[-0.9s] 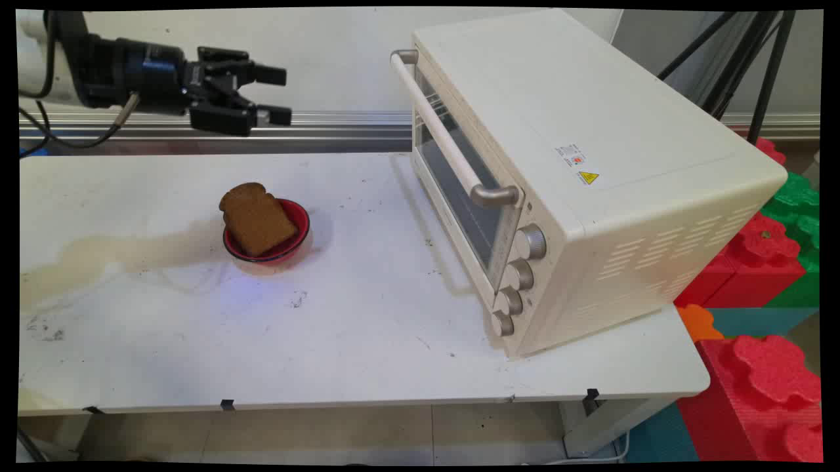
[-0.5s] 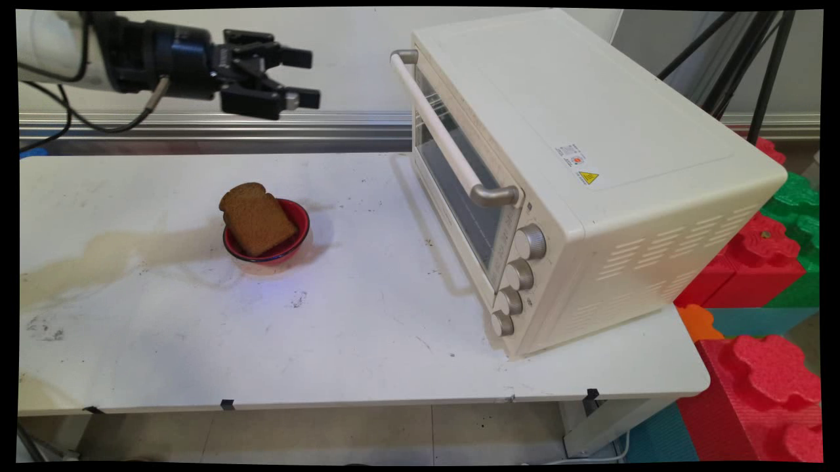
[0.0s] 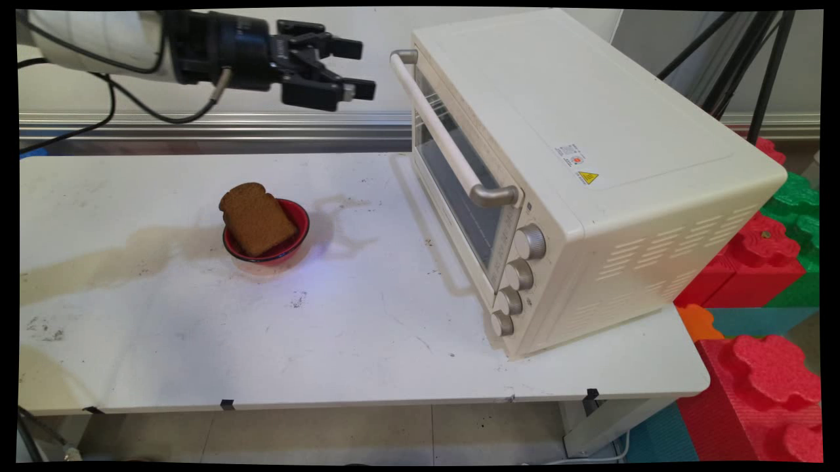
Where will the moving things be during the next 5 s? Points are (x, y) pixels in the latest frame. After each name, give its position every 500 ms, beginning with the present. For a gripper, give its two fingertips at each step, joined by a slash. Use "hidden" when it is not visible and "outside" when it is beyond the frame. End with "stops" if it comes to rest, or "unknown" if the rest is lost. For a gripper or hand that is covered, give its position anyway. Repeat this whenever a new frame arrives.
toaster oven glass door with handle: (455, 172) (455, 172) (455, 172) (455, 172) (455, 172) (455, 172) (455, 172) (451, 173) (441, 178) (431, 183) (422, 189)
black robot gripper: (362, 50)/(374, 90) (393, 59)/(408, 98) (410, 70)/(426, 99) (421, 82)/(436, 97) (432, 95)/(445, 95) (439, 105)/(450, 100) (444, 113)/(453, 108) (436, 117)/(445, 112) (421, 127)/(429, 123) (403, 142)/(411, 137) (387, 156)/(395, 151)

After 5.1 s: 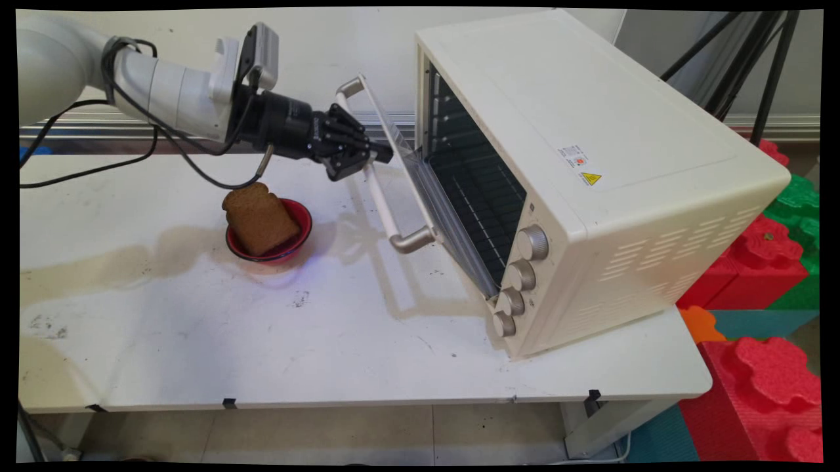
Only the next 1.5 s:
toaster oven glass door with handle: (421, 190) (409, 200) (398, 210) (391, 217)
black robot gripper: (385, 157)/(392, 153) (363, 178)/(369, 174) (342, 198)/(347, 194) (330, 219)/(335, 214)

